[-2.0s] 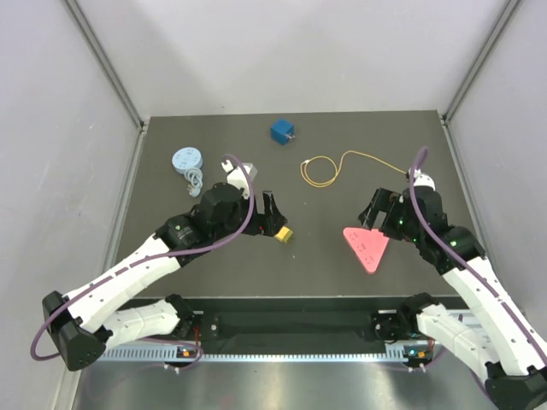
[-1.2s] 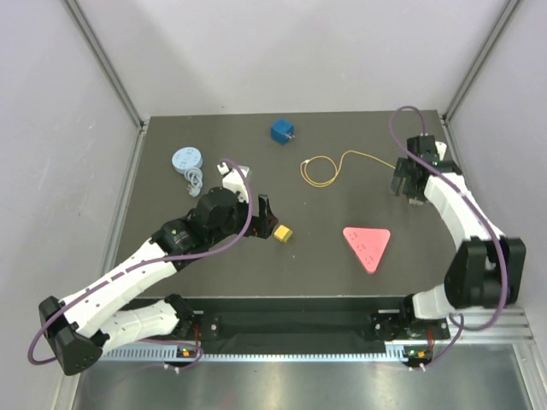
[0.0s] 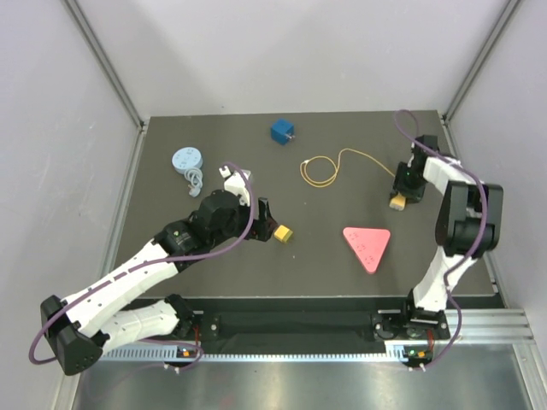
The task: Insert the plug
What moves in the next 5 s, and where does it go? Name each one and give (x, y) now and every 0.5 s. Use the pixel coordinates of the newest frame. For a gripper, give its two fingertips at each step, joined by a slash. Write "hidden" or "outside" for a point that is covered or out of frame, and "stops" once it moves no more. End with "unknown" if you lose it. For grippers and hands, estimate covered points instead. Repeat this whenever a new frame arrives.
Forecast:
orange charger plug with yellow cable: (398, 202) (333, 184) (300, 196) (292, 196) (290, 196) (290, 197) (293, 203) (295, 210) (298, 217) (303, 225) (310, 232)
robot's left gripper: (251, 218)/(276, 223) (260, 212)/(283, 219) (278, 201)/(299, 210) (288, 206)/(296, 209) (289, 208)/(295, 210) (279, 204)/(294, 208) (281, 197)/(293, 200) (281, 199)/(296, 203) (291, 205)/(297, 208) (302, 224)/(306, 227) (313, 232)/(315, 236)
robot's right gripper: (391, 198)/(402, 202) (327, 175)/(336, 180) (295, 186)/(299, 194) (284, 187)/(288, 195) (285, 187)/(289, 194) (287, 188)/(291, 195) (288, 194)/(291, 201) (288, 195)/(291, 202) (286, 198)/(293, 210) (300, 217)/(309, 216) (309, 239)/(312, 229)

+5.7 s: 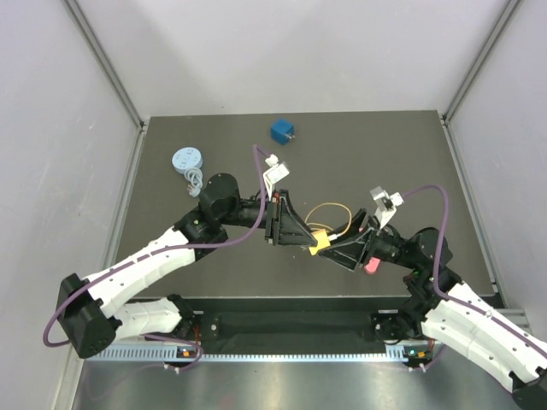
orange charger plug with yellow cable: (320, 242) (318, 244) (317, 226) (331, 143) (373, 97) (370, 221) (364, 228) (360, 227) (357, 228) (352, 221) (346, 210)
pink triangular power strip: (367, 245) (367, 245) (367, 245) (367, 245) (367, 245) (367, 245) (367, 245) (367, 245) (367, 245) (362, 237) (355, 225)
robot's left gripper: (317, 238)/(318, 242) (318, 241)/(318, 244) (305, 214)/(309, 221) (253, 198)/(275, 198) (246, 204)/(269, 205) (249, 199)/(271, 202) (243, 197)/(266, 201) stops
robot's right gripper: (317, 249)/(316, 239) (318, 245)/(318, 239) (316, 237)/(318, 232) (327, 130)/(334, 129) (370, 100)/(379, 98) (369, 223)/(377, 220) (361, 229)/(368, 227) (354, 226)/(361, 223) (353, 229)/(360, 226) (350, 223)/(357, 220) (344, 208)/(351, 206)

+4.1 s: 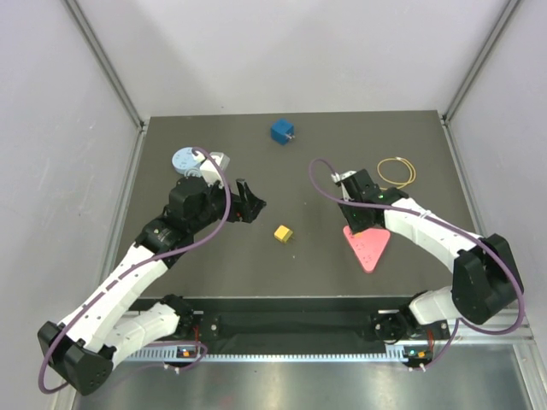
orange charger plug with yellow cable: (356, 228) (350, 219) (344, 207) (340, 198) stops
pink triangular power strip: (367, 244) (360, 234) (353, 222) (348, 213) stops
robot's left gripper: (241, 198)/(265, 202) (241, 198)/(264, 201) (239, 197)/(263, 201) (238, 196)/(263, 200) (238, 196)/(263, 200) (238, 197)/(263, 201) (230, 212)/(254, 204) (247, 227)/(263, 213) (265, 233)/(281, 220) (272, 242)/(288, 231) (276, 242)/(291, 232)
robot's right gripper: (353, 228)/(360, 225) (349, 220)/(356, 217) (342, 205)/(348, 203) (337, 196)/(344, 194) (336, 196)/(343, 195) (329, 195)/(344, 192) (331, 192)/(354, 188) (345, 196)/(371, 193) (350, 196)/(377, 193) (351, 200)/(378, 196) (351, 201)/(378, 198)

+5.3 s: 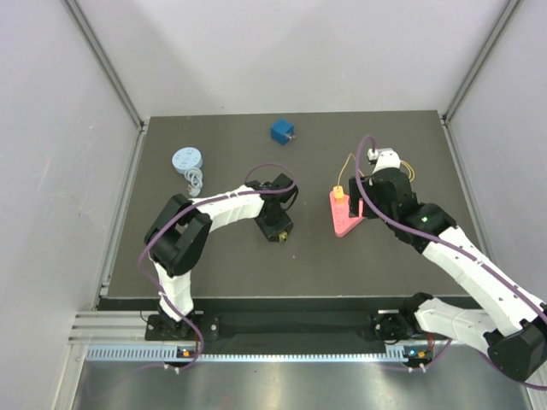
small yellow plug adapter: (282, 234) (294, 222) (308, 221) (307, 222) (309, 223) hidden (308, 225) hidden hidden hidden (345, 214)
robot's left gripper: (277, 239)/(286, 233) (286, 231)/(294, 229) (303, 231)/(308, 234) (303, 224)/(309, 231) (302, 225)/(308, 233) (302, 228)/(308, 235) (296, 222)/(311, 242) (287, 225)/(304, 245) (249, 204)/(273, 211) (233, 210)/(255, 206) (230, 211)/(252, 209)
robot's right gripper: (351, 201)/(378, 198) (343, 206)/(368, 201) (328, 210)/(346, 203) (313, 212)/(329, 211) (304, 218)/(319, 216) (296, 227)/(307, 224) (298, 227)/(306, 225) (309, 206)/(317, 199) (329, 196)/(332, 185) (337, 216)/(337, 206) (340, 214)/(339, 203)

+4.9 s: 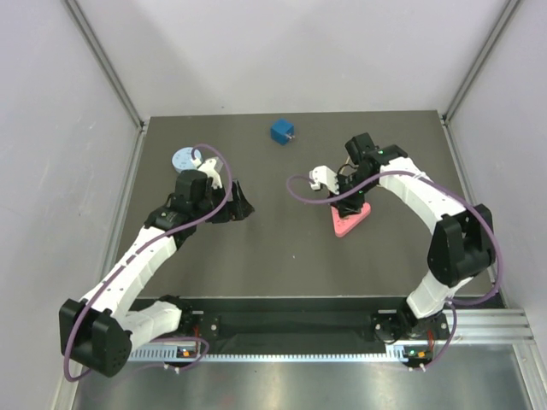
orange charger plug with yellow cable: (338, 194) (338, 194) (338, 194) (338, 194) (339, 194) (339, 193) (339, 192) (340, 192) (340, 192) (346, 192) (350, 192)

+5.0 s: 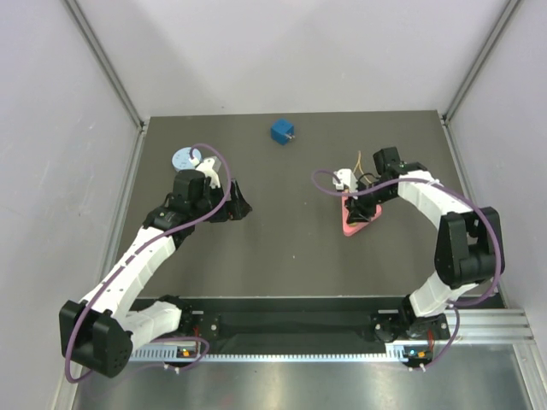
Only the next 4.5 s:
orange charger plug with yellow cable: (350, 192) (357, 191) (363, 189) stops
small yellow plug adapter: (354, 220) (357, 219) (360, 217) (361, 215) stops
pink triangular power strip: (357, 212) (362, 211) (367, 209) stops
robot's left gripper: (227, 210)/(250, 208) (227, 211)/(250, 209) (226, 211)/(249, 208) (226, 210)/(249, 208) (222, 211)/(245, 205) (210, 215)/(232, 203) (180, 220)/(198, 199) (150, 253)/(159, 226) (159, 268)/(167, 245) (165, 255)/(168, 247)
robot's right gripper: (348, 221)/(349, 211) (351, 221)/(351, 211) (355, 218)/(357, 205) (347, 210)/(350, 190) (336, 189)/(337, 189) (354, 208)/(354, 208) (359, 212)/(359, 212) (338, 202)/(362, 202) (332, 204)/(355, 203) (330, 205)/(354, 202)

